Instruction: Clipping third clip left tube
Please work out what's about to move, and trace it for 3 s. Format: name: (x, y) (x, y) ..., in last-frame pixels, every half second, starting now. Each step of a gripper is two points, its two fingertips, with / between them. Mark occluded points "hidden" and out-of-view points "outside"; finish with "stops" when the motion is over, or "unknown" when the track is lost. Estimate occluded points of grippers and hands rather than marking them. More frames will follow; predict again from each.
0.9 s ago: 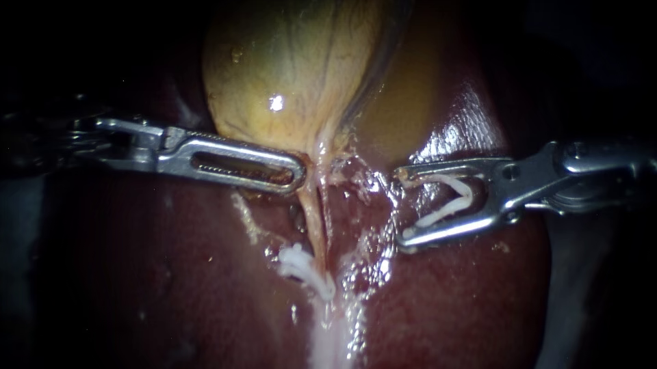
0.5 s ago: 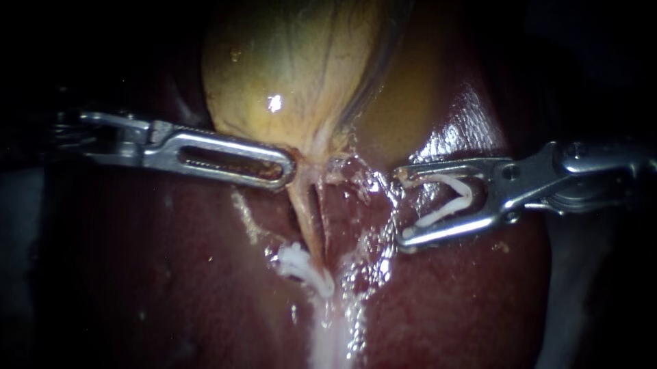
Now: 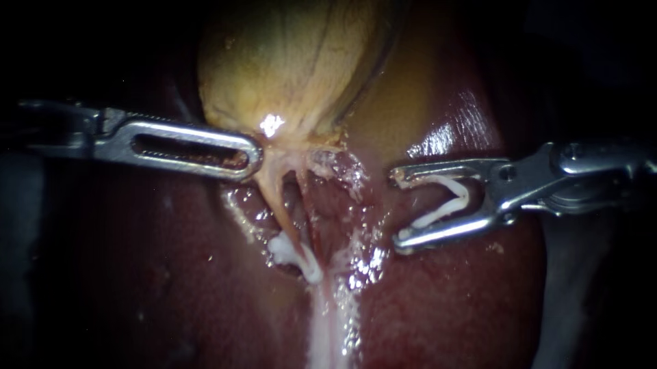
white surgical clip: (439, 201) (381, 210) (333, 220) (301, 219) (279, 216) (271, 207) (265, 199)
right gripper: (391, 175)/(395, 245) (337, 184)/(334, 251) (295, 196)/(277, 261) (274, 194)/(256, 259) (250, 192)/(233, 251) (236, 192)/(226, 227) (225, 192)/(220, 208)

